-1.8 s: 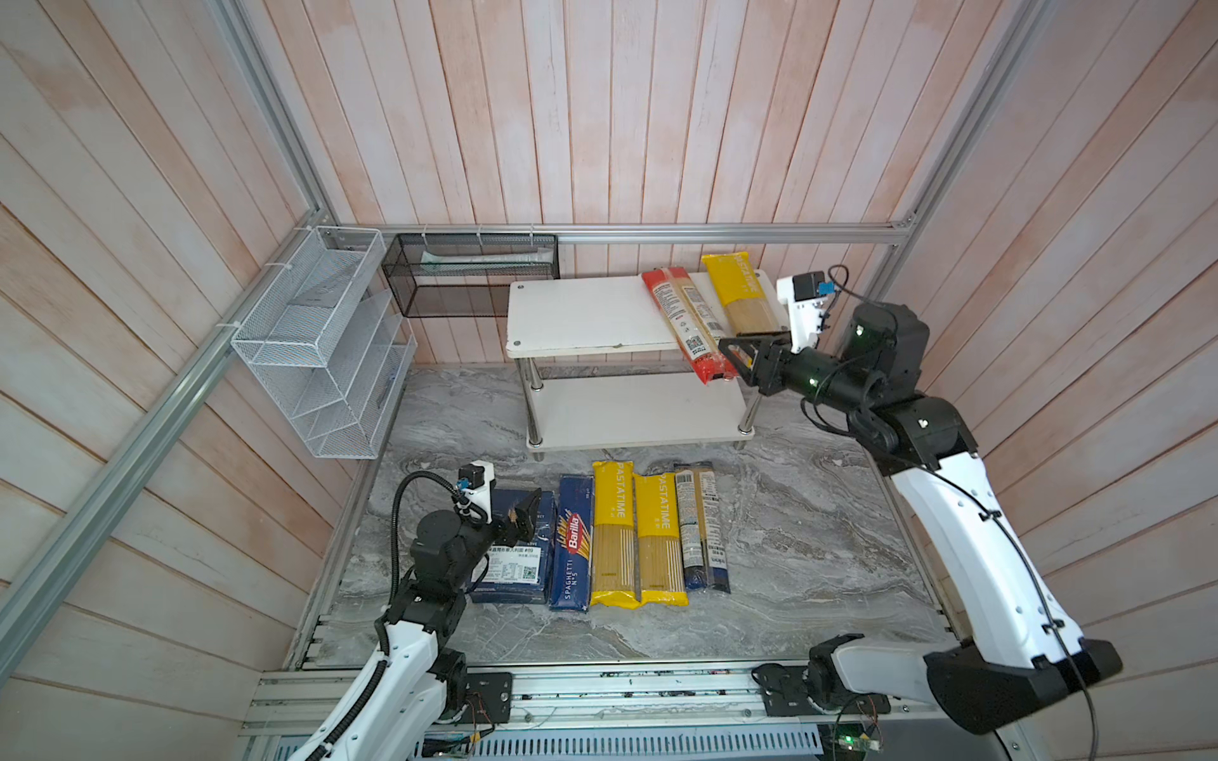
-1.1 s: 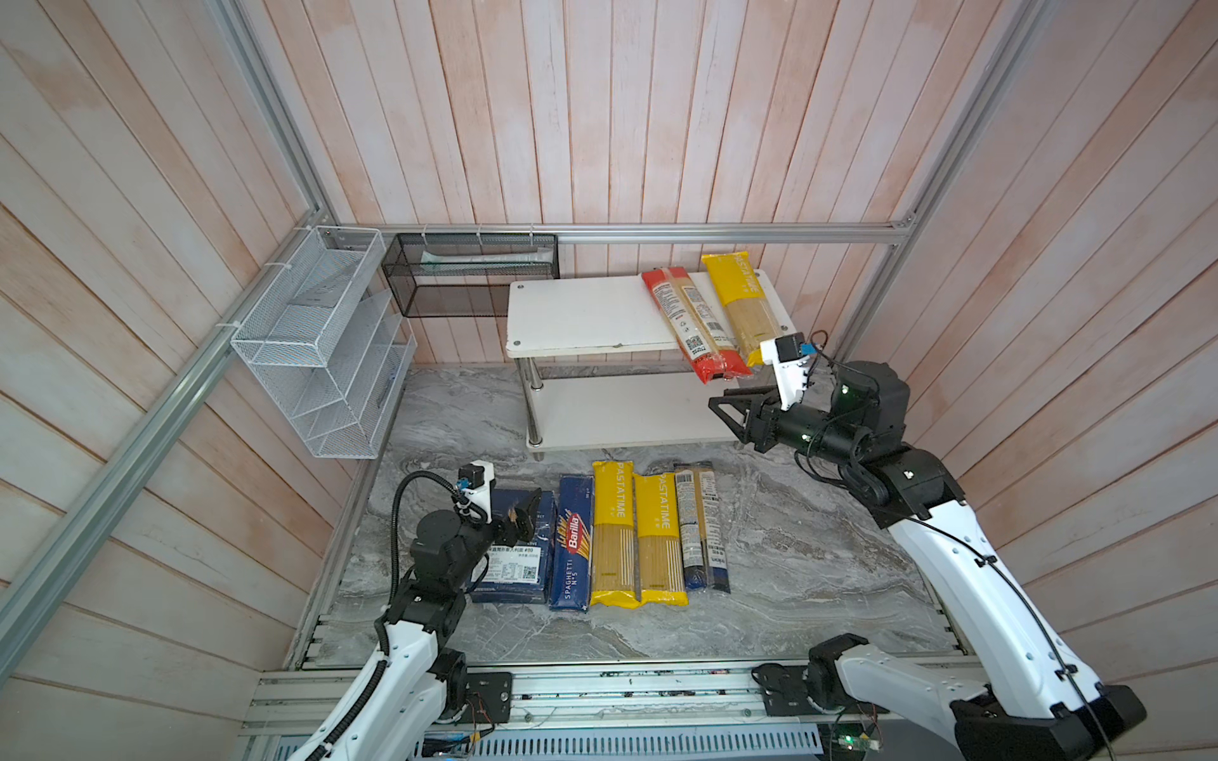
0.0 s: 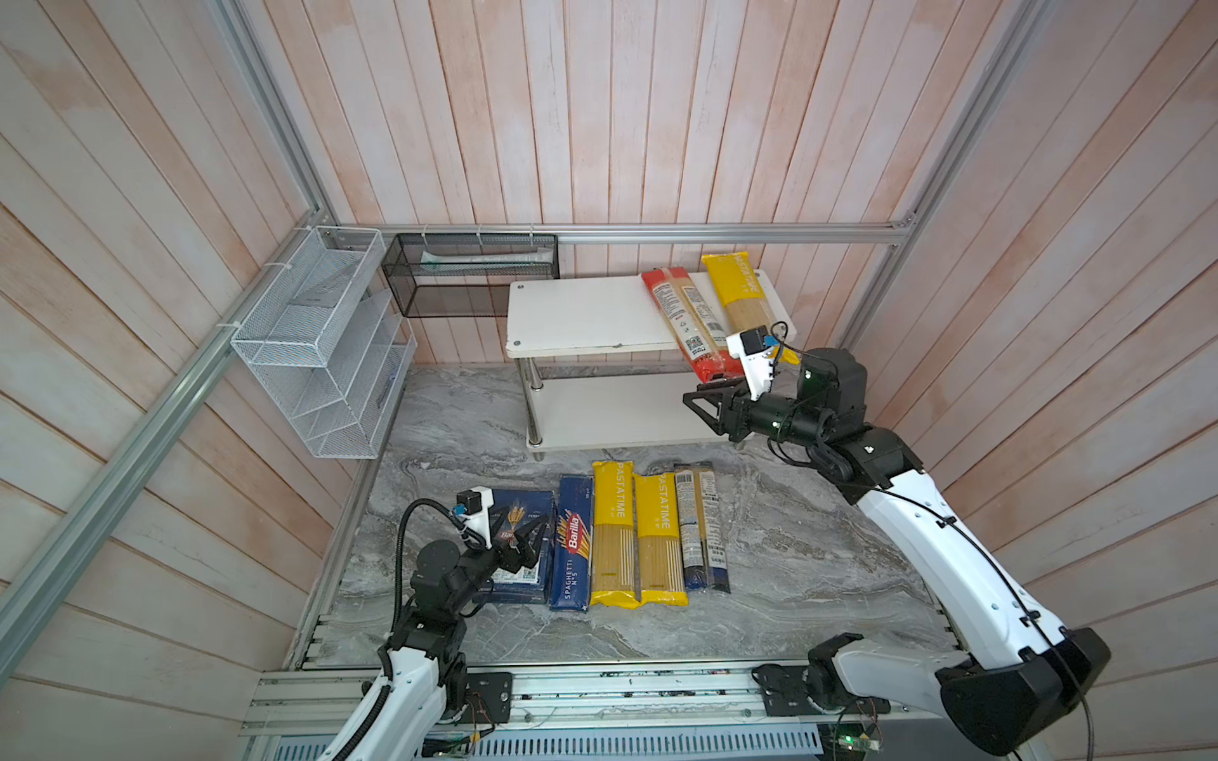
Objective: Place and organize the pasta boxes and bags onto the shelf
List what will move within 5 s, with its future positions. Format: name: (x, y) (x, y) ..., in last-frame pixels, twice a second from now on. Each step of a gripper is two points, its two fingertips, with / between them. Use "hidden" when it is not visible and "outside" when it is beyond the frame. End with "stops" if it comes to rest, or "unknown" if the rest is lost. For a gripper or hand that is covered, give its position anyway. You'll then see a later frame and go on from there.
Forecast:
robot's right gripper: (684, 398)/(696, 390) (681, 389)/(695, 381) (697, 398)/(713, 391) (682, 380)/(698, 373) (656, 369)/(670, 362) (638, 365)/(653, 354) (599, 370)/(618, 363) (637, 357)/(658, 353) (654, 361)/(673, 355) (672, 437)/(690, 430) (692, 509)/(725, 506)

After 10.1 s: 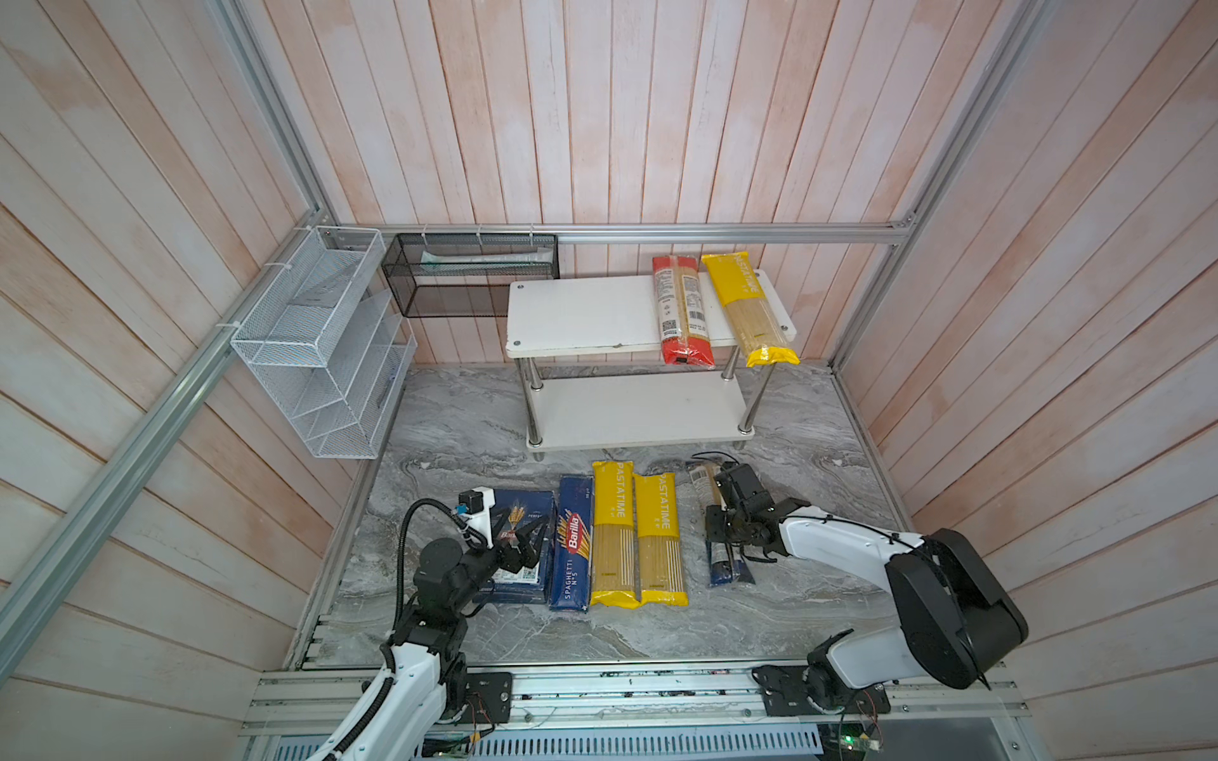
clear and navy spaghetti bag: (721, 523) (708, 514) (694, 506) (666, 489) (645, 469) (629, 427) (614, 377) (612, 329) (623, 309) (626, 302) (630, 294)
robot's right gripper: (707, 524)/(724, 525) (708, 534)/(723, 535) (697, 511)/(709, 512) (650, 484)/(661, 482) (637, 474)/(648, 471) (619, 431)/(630, 427) (604, 384)/(616, 380) (602, 333)/(613, 330) (615, 312)/(627, 311) (616, 308)/(626, 308) (625, 290)/(635, 291)

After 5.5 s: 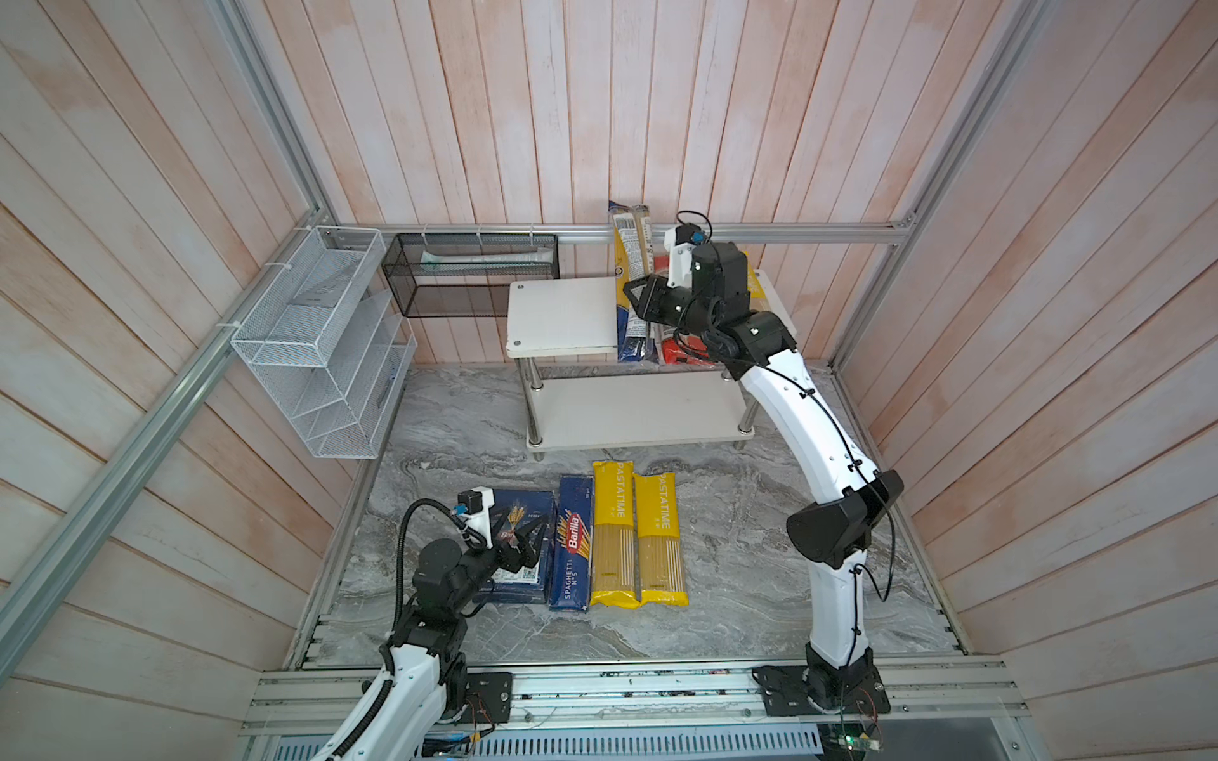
clear and navy spaghetti bag: (636, 285) (627, 300) (620, 312) stops
robot's right gripper: (625, 286)/(634, 289) (621, 290)/(633, 293) (624, 273)/(643, 278) (608, 302)/(630, 298) (614, 366)/(636, 360) (603, 379)/(624, 373) (595, 382)/(616, 374) (635, 433)/(657, 426) (668, 505)/(705, 503) (656, 527)/(696, 528) (649, 536)/(690, 537)

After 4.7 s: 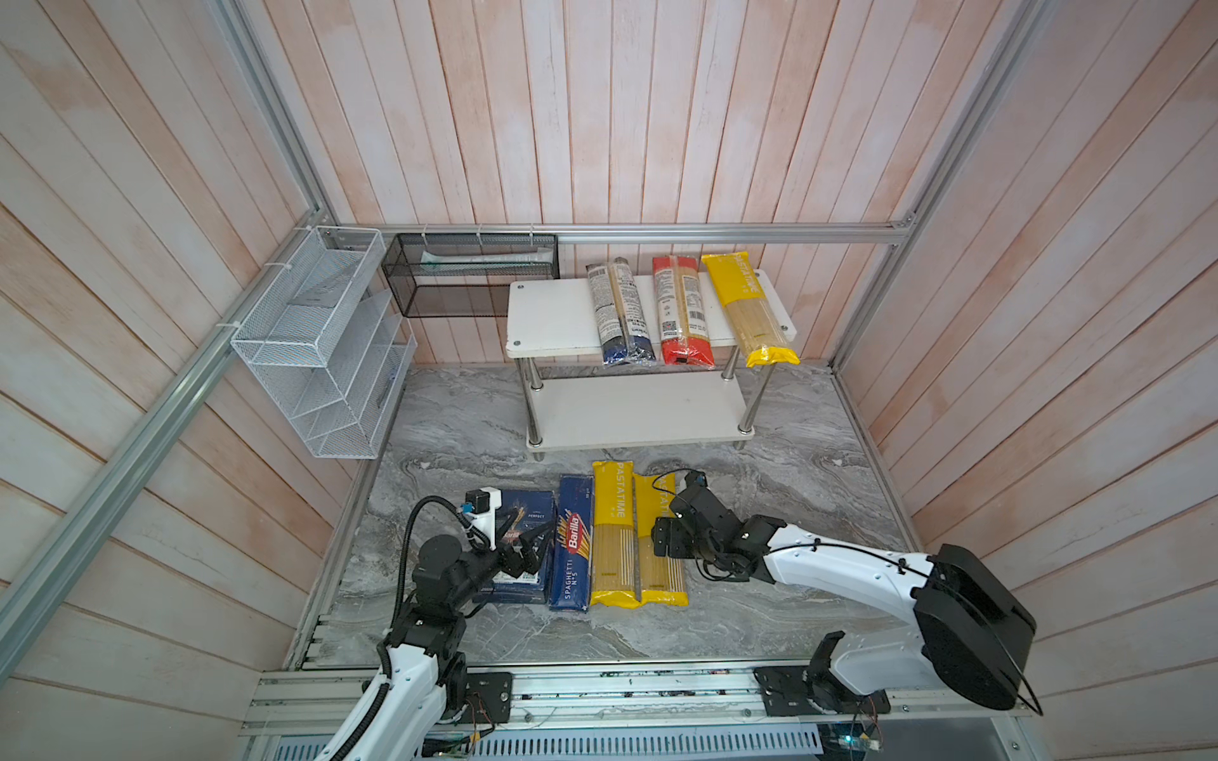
yellow spaghetti bag: (658, 540) (658, 540) (664, 540) (670, 540) (670, 540) (670, 540) (671, 539) (672, 538) (676, 542) (666, 525) (643, 494)
robot's right gripper: (654, 533)/(695, 534) (643, 534)/(683, 535) (639, 538)/(681, 537) (653, 542)/(695, 538) (650, 544)/(693, 537) (644, 544)/(688, 538) (651, 540)/(683, 537) (660, 538)/(676, 537) (664, 543)/(678, 542) (656, 526)/(668, 525) (635, 491)/(646, 488)

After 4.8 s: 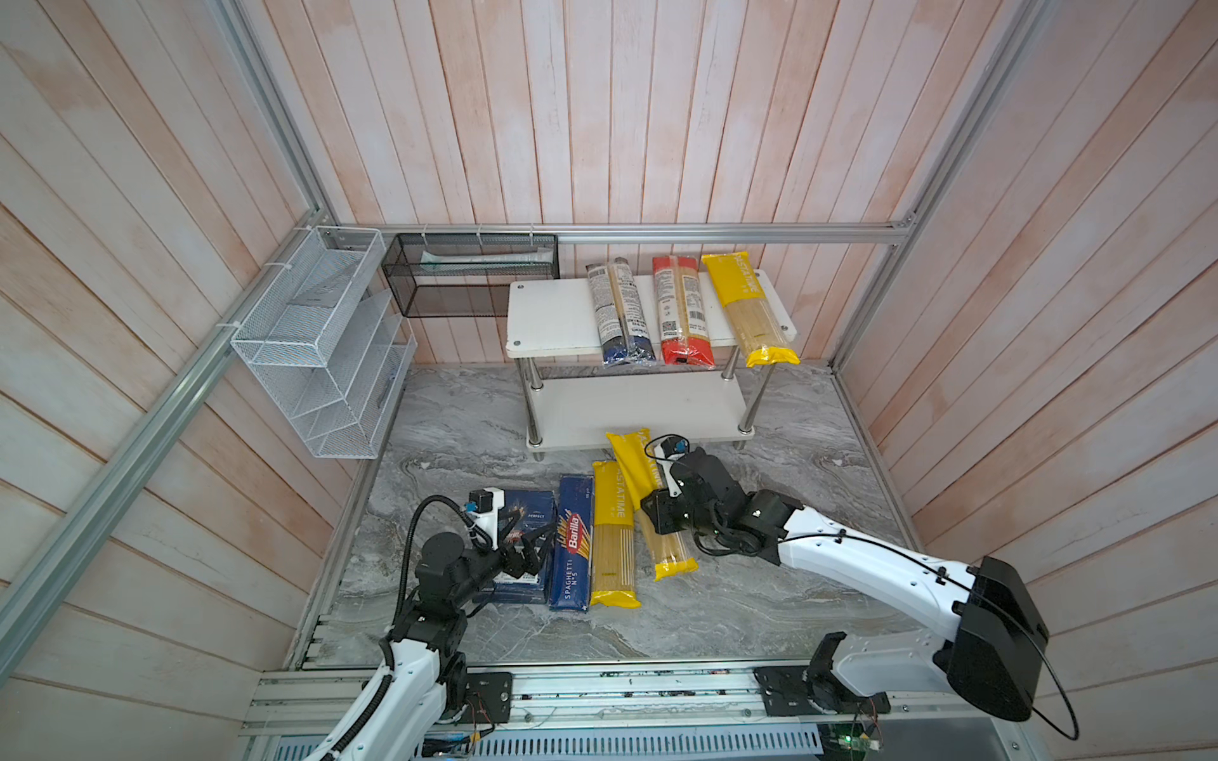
yellow spaghetti bag: (653, 504) (627, 479) (592, 454) (559, 415) (535, 375) (529, 342) (545, 310) (555, 289) (554, 288) (552, 316) (552, 323)
robot's right gripper: (642, 502)/(653, 500) (621, 475)/(631, 472) (585, 456)/(596, 451) (553, 424)/(564, 420) (524, 383)/(535, 378) (528, 345)/(539, 342) (535, 309)/(546, 308) (546, 293)/(556, 294) (545, 291)/(557, 293) (548, 277)/(566, 282) (535, 276)/(554, 276)

